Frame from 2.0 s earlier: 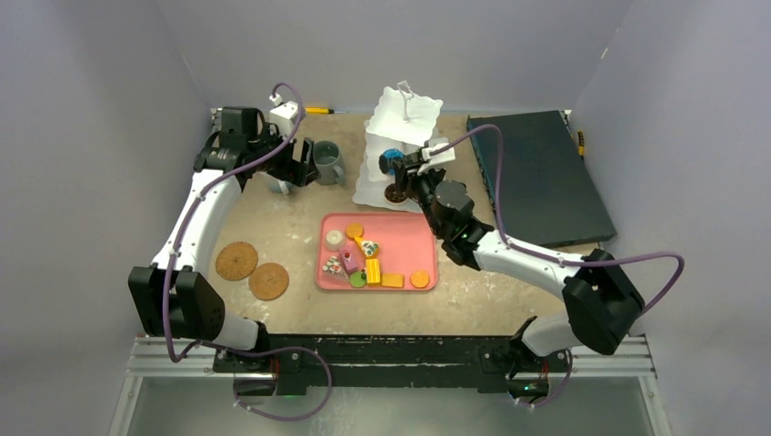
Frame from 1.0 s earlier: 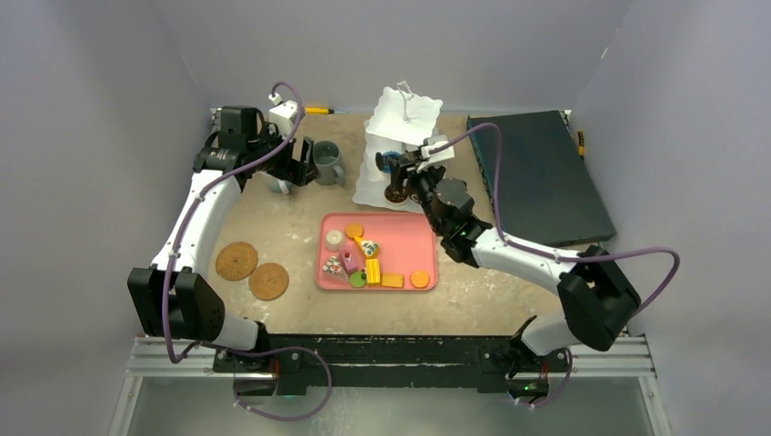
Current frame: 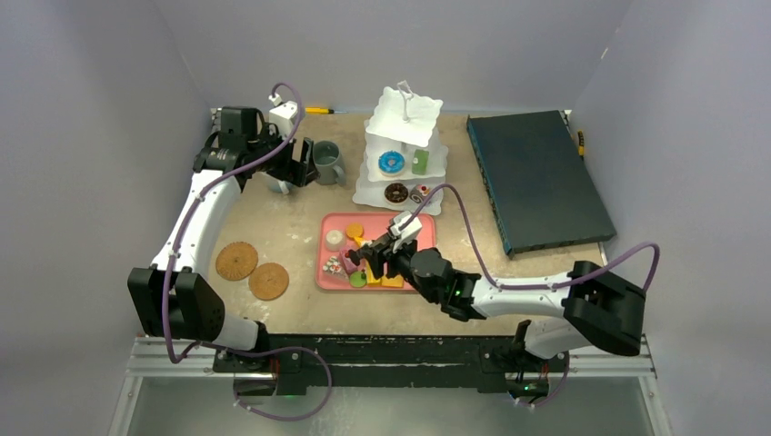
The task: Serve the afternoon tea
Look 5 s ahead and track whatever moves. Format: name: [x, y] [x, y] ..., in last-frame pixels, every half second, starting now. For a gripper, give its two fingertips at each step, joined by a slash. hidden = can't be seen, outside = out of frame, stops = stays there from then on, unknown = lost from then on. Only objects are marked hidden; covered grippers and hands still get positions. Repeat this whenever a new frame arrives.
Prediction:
yellow cake wedge: [366, 247] [366, 247] [365, 247] [365, 220] [364, 188] [365, 196] [370, 197] [373, 194] stops
robot's right gripper: [364, 249]/[384, 237] [366, 244]/[386, 232] [369, 241]/[389, 229] [371, 227]/[383, 220] [377, 189]/[390, 182] [376, 200]/[388, 193] [377, 197]/[389, 192] [378, 191]/[390, 186] [378, 190]/[395, 186] [374, 190]/[397, 184] [358, 246]/[377, 235]

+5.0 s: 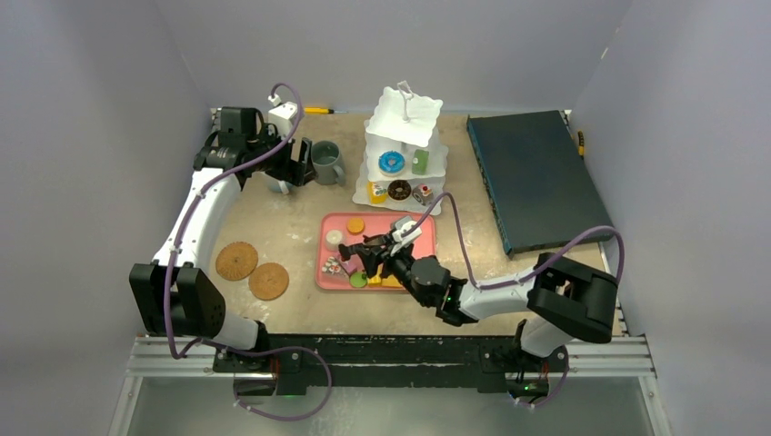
pink cake: [349, 261] [349, 262] [349, 263] [364, 237] [396, 208] [435, 201] [451, 191] [443, 182] [432, 183] [424, 185] [423, 185]
robot's left gripper: [292, 163]/[317, 175] [292, 164]/[317, 175] [292, 163]/[317, 175] [291, 163]/[316, 174] [291, 163]/[316, 174] [290, 163]/[315, 174] [291, 163]/[316, 174] [291, 163]/[316, 174] [291, 163]/[316, 174] [292, 163]/[316, 174] [308, 141]/[330, 154]
robot's right gripper: [358, 247]/[377, 235] [357, 252]/[375, 240] [353, 257]/[369, 245] [361, 249]/[367, 245] [408, 203]/[415, 201] [447, 197]/[454, 197] [461, 180]/[468, 180] [453, 168]/[460, 168] [444, 165]/[451, 165] [443, 167]/[459, 167] [453, 180]/[467, 180]

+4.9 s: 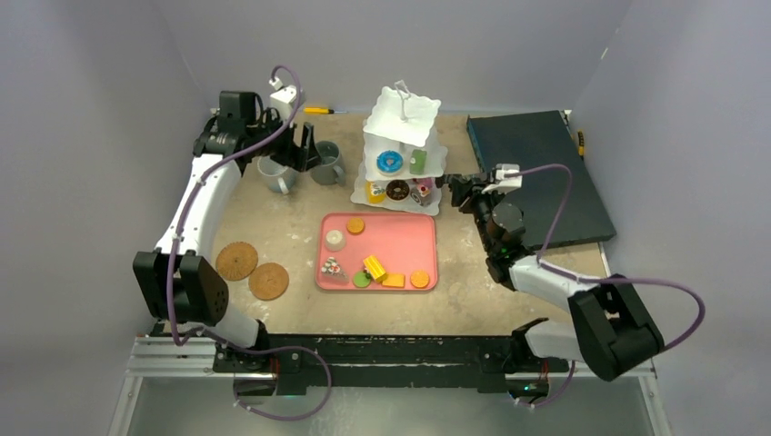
blue donut: [389, 161] [389, 161] [389, 161] [389, 161] [390, 162] [398, 165] [406, 160] [412, 155] [417, 148] stops
yellow cake wedge: [376, 191] [376, 191] [376, 191] [376, 191] [377, 192] [383, 196] [390, 196] [399, 193] [415, 190] stops
pink cake: [423, 185] [423, 185] [423, 185] [423, 185] [424, 185] [431, 183] [435, 169] [436, 161] hidden hidden hidden
green roll cake: [418, 161] [418, 161] [418, 161] [418, 161] [419, 162] [425, 160] [427, 146] [427, 139] [424, 130] hidden hidden
chocolate donut: [398, 189] [398, 189] [398, 189] [398, 189] [398, 189] [405, 192] [410, 185] [415, 178] [415, 172] stops
chocolate swirl cake with cherry: [419, 194] [419, 194] [419, 194] [419, 194] [420, 194] [425, 190] [429, 177] [431, 170] hidden hidden hidden
robot's left gripper: [301, 150]/[324, 161] [362, 99]/[377, 122] [392, 88]/[402, 113] [403, 75]/[410, 100] [409, 86]/[412, 97] [413, 88]/[415, 93] [412, 85]/[413, 87] [413, 85]/[414, 86] [406, 78]/[408, 79] [396, 73]/[411, 79] [352, 82]/[388, 96]
robot's right gripper: [453, 177]/[468, 178] [439, 197]/[454, 195] [435, 200]/[449, 197] [428, 200]/[440, 197] [427, 200]/[438, 197] [428, 200]/[437, 196] [428, 199]/[437, 196] [428, 198]/[437, 195] [428, 200]/[437, 197] [427, 202]/[436, 199] [395, 227]/[403, 222]

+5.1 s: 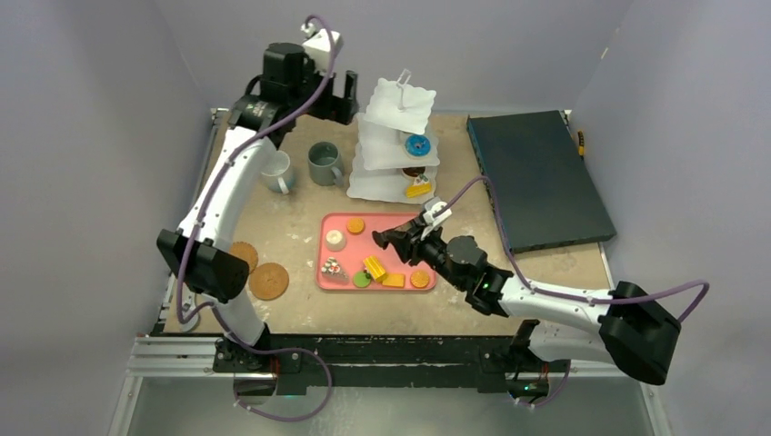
yellow layered cake bar: [375, 269] [375, 269] [375, 269] [376, 268] [378, 266] [390, 240] [401, 195] [397, 184] stops
robot's left gripper: [322, 95]/[359, 107] [290, 150]/[325, 166] [286, 149]/[322, 166] [284, 148]/[321, 165] [284, 146]/[321, 162] [283, 144]/[321, 160] stops
robot's right gripper: [388, 234]/[396, 228] [374, 253]/[387, 244] [372, 260]/[388, 249] [375, 261]/[389, 253] [378, 262]/[394, 252] [386, 250]/[398, 244] [402, 182]/[414, 178] [399, 181]/[409, 178] [393, 180]/[403, 177] [388, 178]/[408, 172] [370, 208]/[390, 198]

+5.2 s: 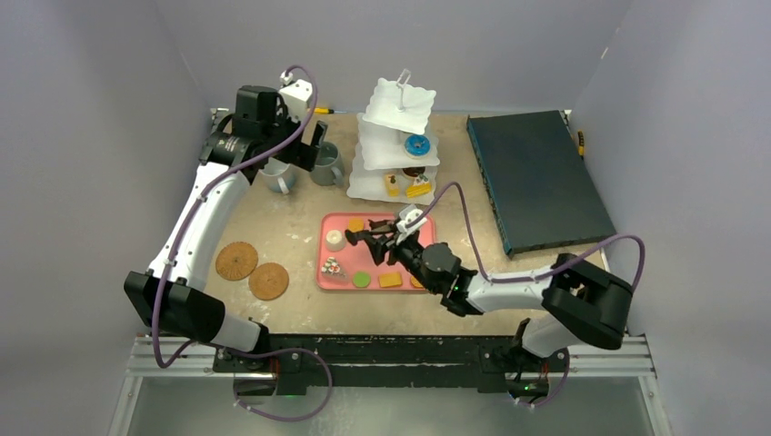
cream-topped cake wedge: [334, 269] [334, 269] [337, 257] [348, 213] [372, 175] [389, 156] [390, 148] stops
robot's right gripper: [364, 233]/[382, 220] [347, 271]/[362, 252] [343, 270]/[352, 259] [346, 248]/[355, 238] [388, 175]/[399, 168] [402, 159]/[412, 154] [400, 151]/[410, 146] [396, 148]/[411, 141] [399, 149]/[420, 138] [373, 219]/[390, 205] [363, 233]/[380, 220]

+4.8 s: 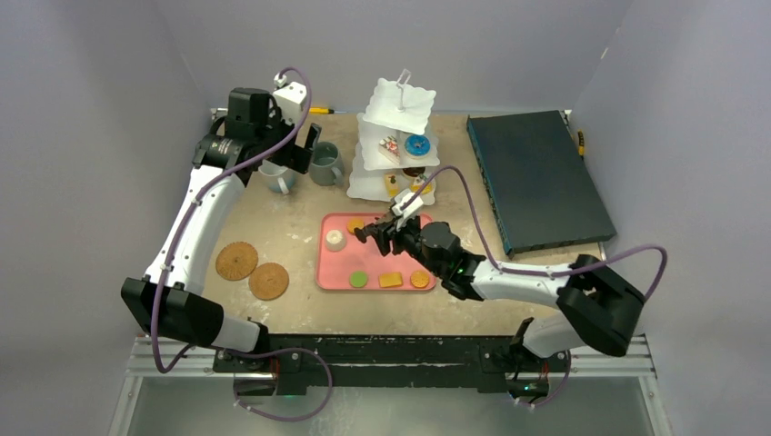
round orange cookie: [355, 225] [355, 225] [351, 213] [347, 195] [363, 157] [398, 117] [415, 101] [413, 109] stops
robot's right gripper: [369, 228]/[386, 214] [356, 227]/[373, 215] [353, 223]/[366, 213] [355, 214]/[366, 205] [373, 141]/[388, 133] [408, 116]/[423, 110] [420, 107]/[435, 102] [417, 108]/[433, 102] [423, 103]/[445, 95] [405, 141]/[426, 129] [374, 231]/[389, 217]

